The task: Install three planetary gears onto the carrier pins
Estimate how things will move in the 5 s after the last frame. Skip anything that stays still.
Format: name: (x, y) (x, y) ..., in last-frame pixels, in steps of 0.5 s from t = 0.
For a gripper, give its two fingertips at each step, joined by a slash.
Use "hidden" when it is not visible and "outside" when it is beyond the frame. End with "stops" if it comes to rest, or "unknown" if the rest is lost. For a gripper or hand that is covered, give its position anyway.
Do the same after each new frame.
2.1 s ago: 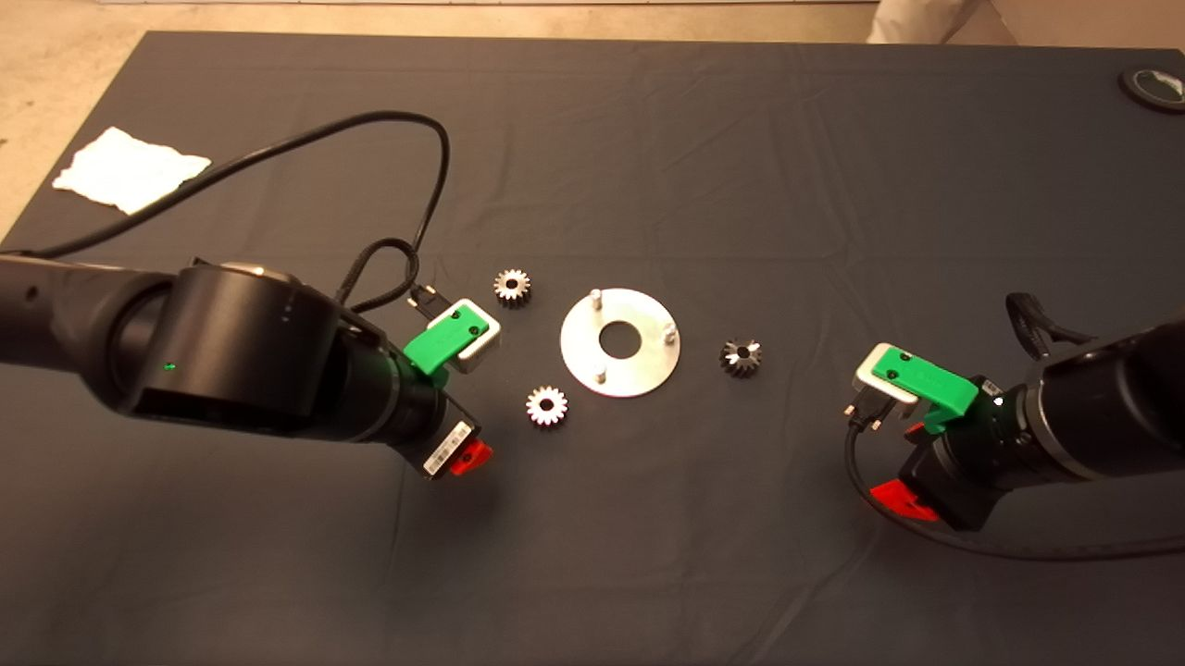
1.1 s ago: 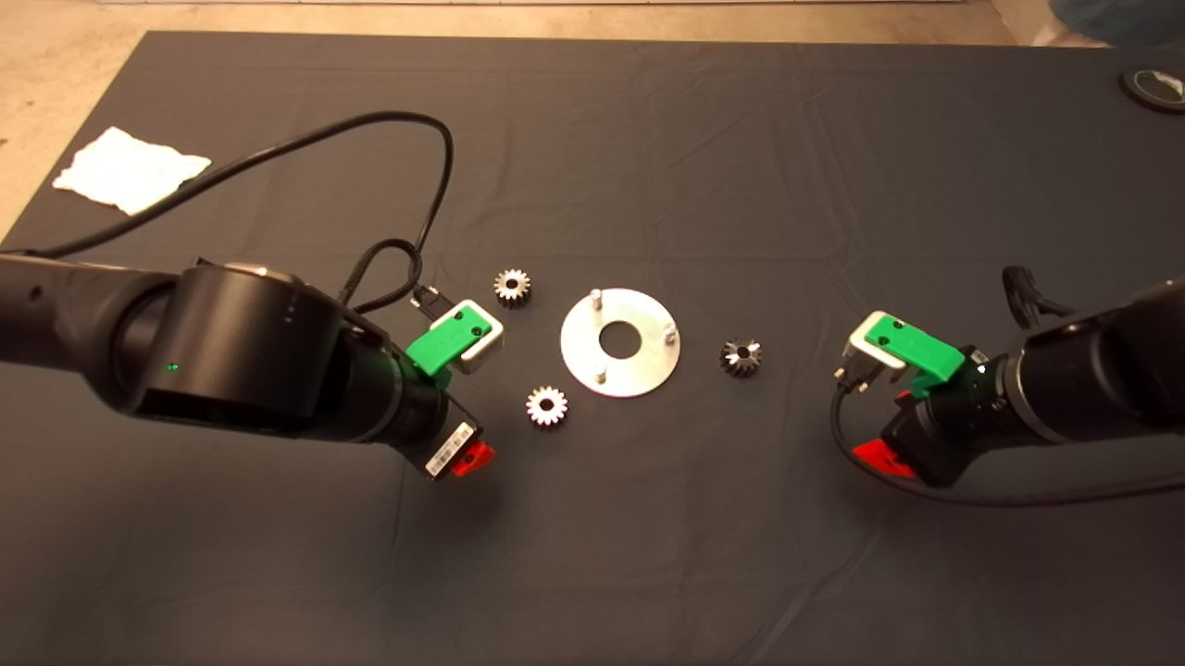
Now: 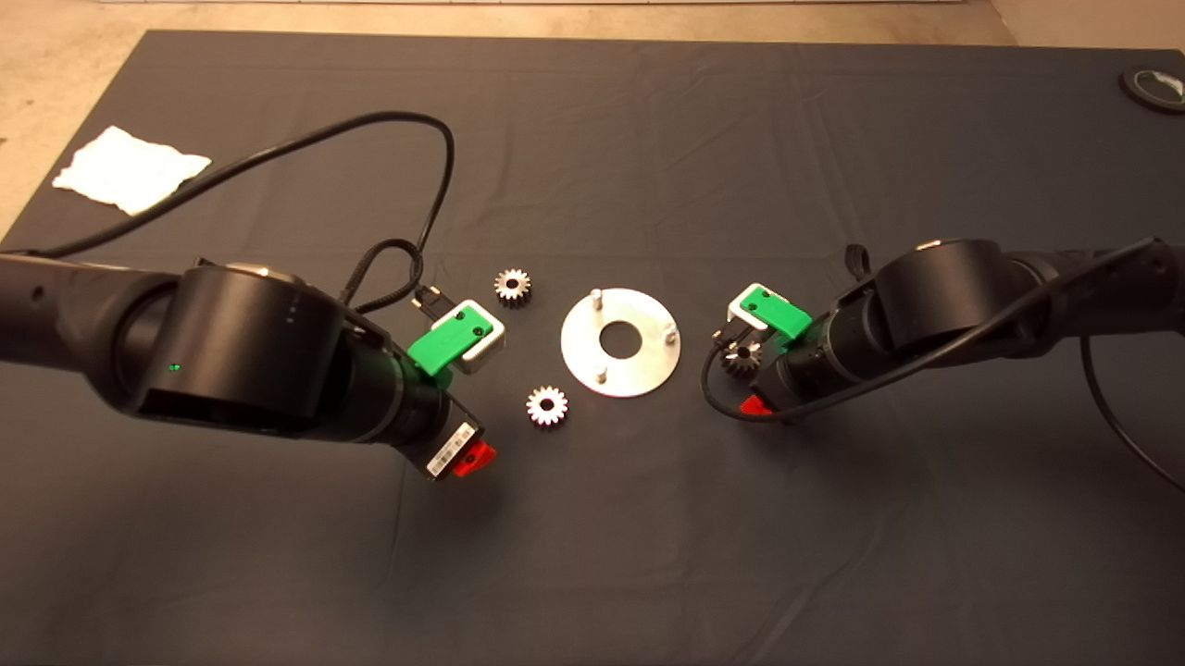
robot's right gripper: (748, 405)/(788, 366) (742, 386)/(782, 349) (742, 378)/(782, 342) (735, 378)/(775, 342) (735, 377)/(775, 341) (737, 374)/(774, 342) (739, 370)/(769, 346) (740, 369)/(766, 348) stops

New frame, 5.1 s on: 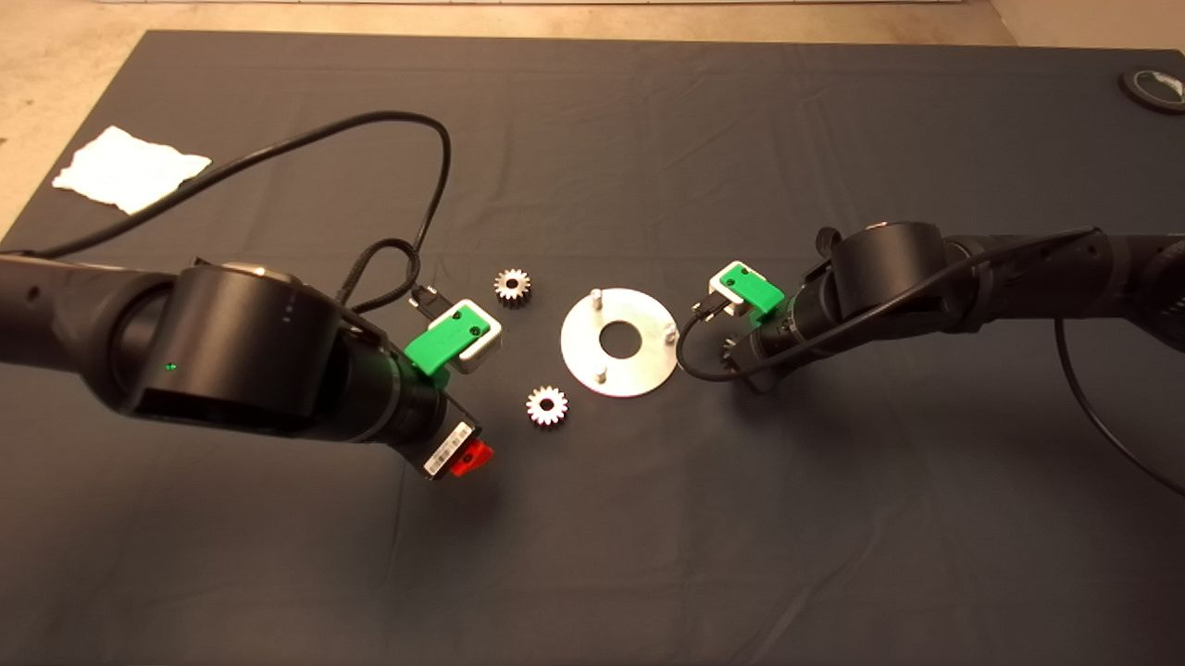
dark steel gear: (737, 353) (739, 353) (738, 358) (735, 359) (735, 359) (735, 359) (734, 356) (719, 337) (705, 320) (695, 321) (681, 328)
robot's right gripper: (737, 367)/(758, 351) (734, 368)/(758, 349) (731, 365)/(757, 345) (725, 363)/(750, 344) (726, 362)/(750, 345) (727, 361)/(749, 345) (727, 358)/(748, 343) (711, 334)/(732, 318) (700, 319)/(721, 302) (685, 328)/(706, 311) (668, 332)/(689, 314)

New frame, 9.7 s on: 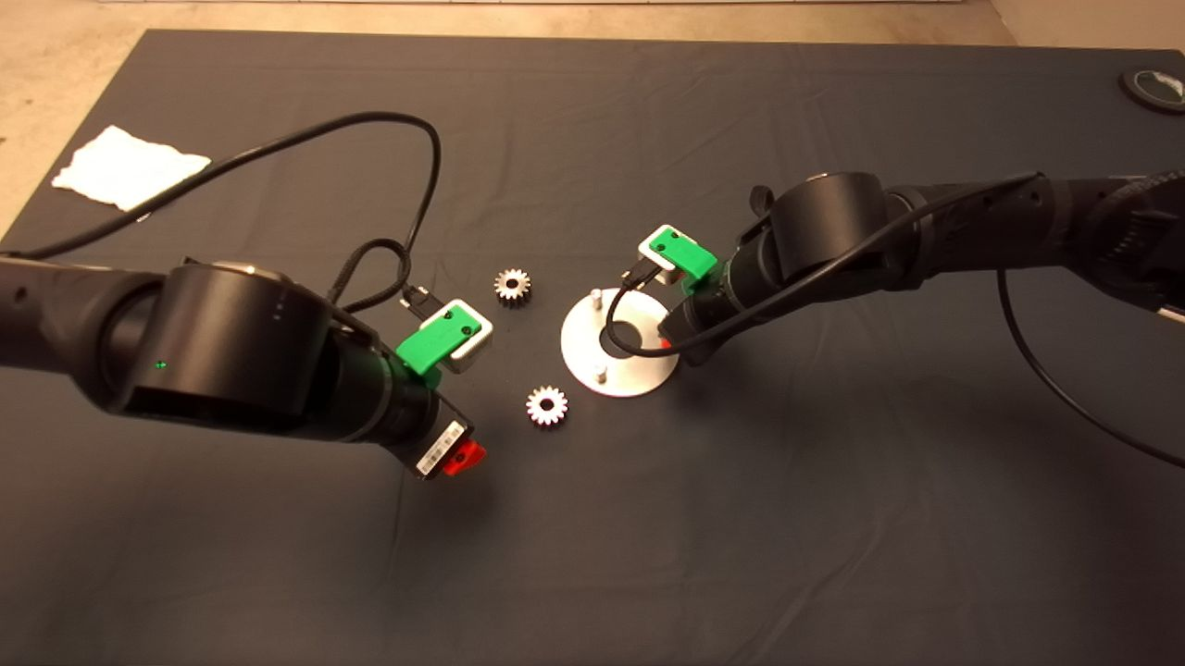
robot's right gripper: (670, 339)/(690, 320) (670, 338)/(690, 320) (667, 336)/(687, 318) (660, 326)/(680, 309) (659, 325)/(679, 308) (659, 325)/(679, 308) (658, 326)/(679, 308) (657, 334)/(680, 314) (655, 335)/(681, 313) (657, 324)/(685, 300) (694, 309)/(721, 281)

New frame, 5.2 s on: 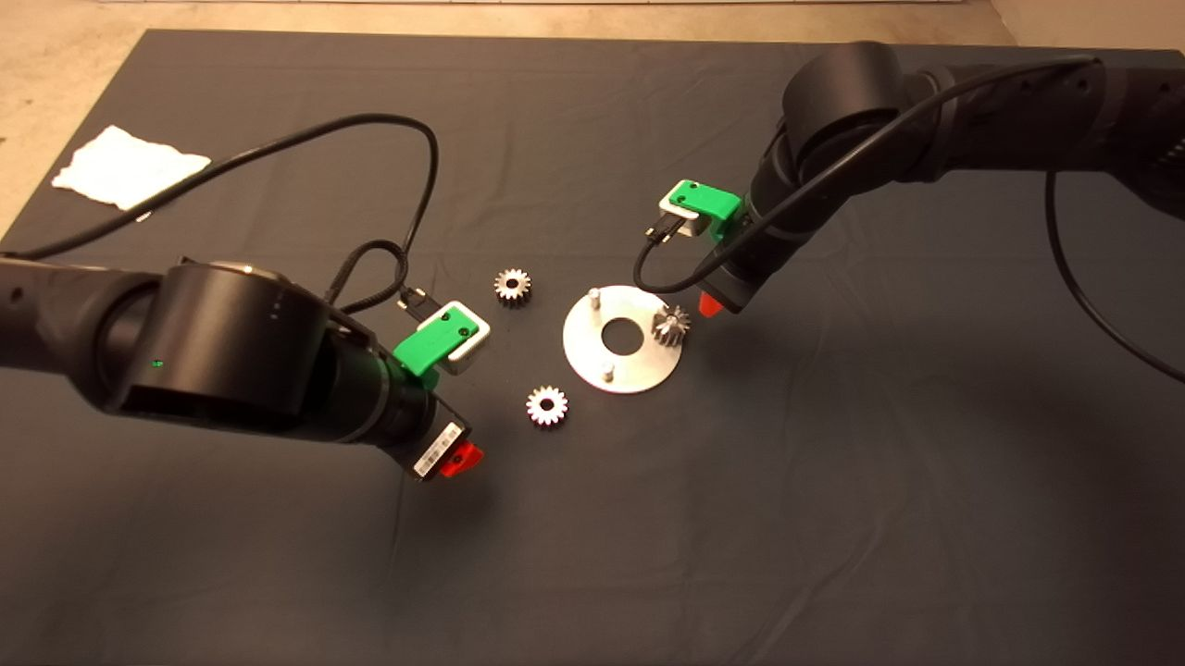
robot's left gripper: (408, 397)/(472, 450) (410, 398)/(474, 451) (463, 389)/(521, 447) (477, 386)/(530, 448) (483, 373)/(529, 437) (495, 359)/(539, 420) (512, 360)/(558, 419) (513, 369)/(562, 425) (515, 376)/(566, 431) (518, 385)/(570, 439) (525, 380)/(579, 432)
robot's right gripper: (712, 311)/(738, 282) (779, 333)/(805, 305) (838, 387)/(860, 355) (898, 487)/(909, 441) (916, 506)/(927, 457) (917, 511)/(927, 461) (914, 514)/(923, 464) (912, 515)/(921, 465) stops

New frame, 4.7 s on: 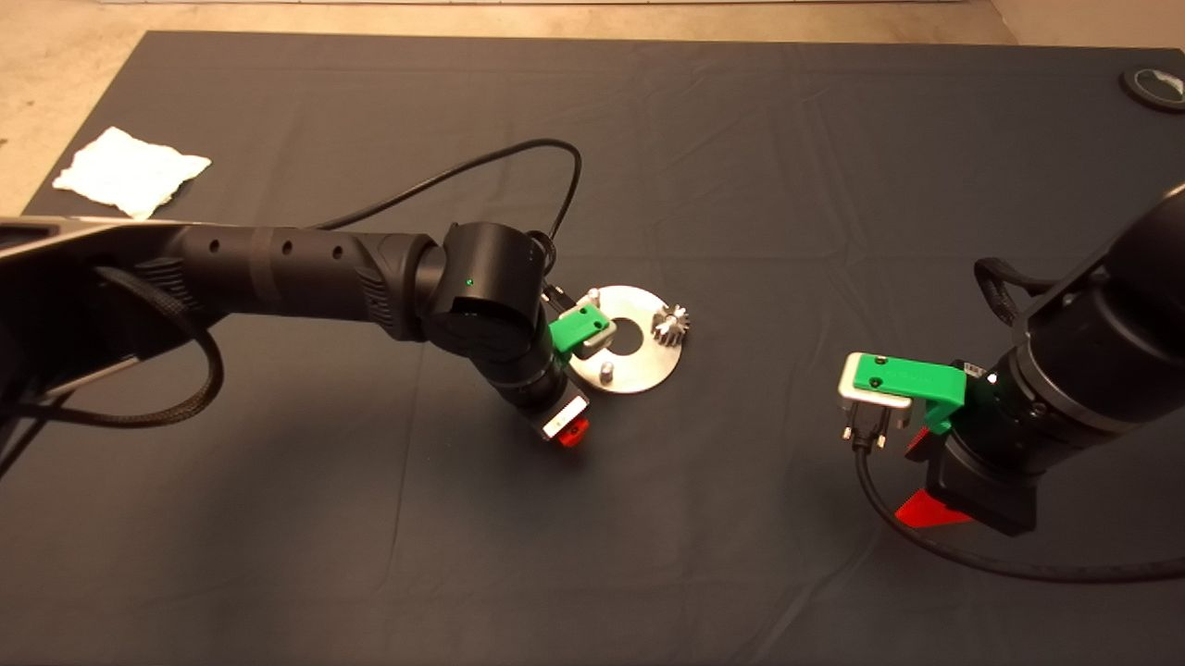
robot's left gripper: (521, 382)/(573, 434) (524, 378)/(579, 432) (525, 384)/(582, 441) (526, 389)/(582, 444) (529, 392)/(578, 440) (532, 395)/(573, 436) stops

